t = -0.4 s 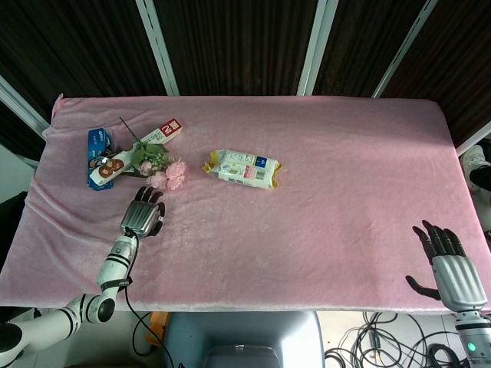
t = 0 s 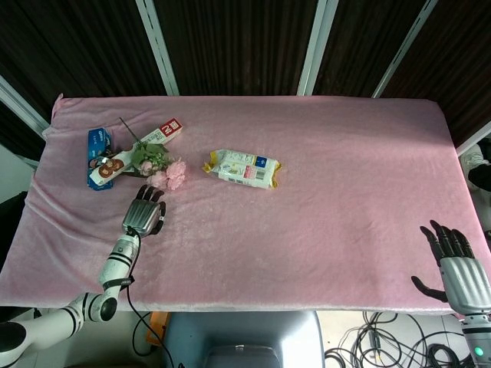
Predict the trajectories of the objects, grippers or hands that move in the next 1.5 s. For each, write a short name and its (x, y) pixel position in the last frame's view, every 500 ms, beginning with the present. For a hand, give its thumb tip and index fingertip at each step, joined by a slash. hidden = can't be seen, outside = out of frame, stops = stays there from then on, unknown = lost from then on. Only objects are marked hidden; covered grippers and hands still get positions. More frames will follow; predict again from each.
small white die: (162, 219) (169, 218) (170, 241) (166, 283)
left robot hand: (163, 202)/(163, 192) (169, 202)/(171, 191) (158, 232)/(167, 195) (105, 255)/(110, 215)
right robot hand: (413, 278)/(421, 227) (408, 278)/(416, 228) (397, 281)/(401, 231) (400, 281)/(405, 231)

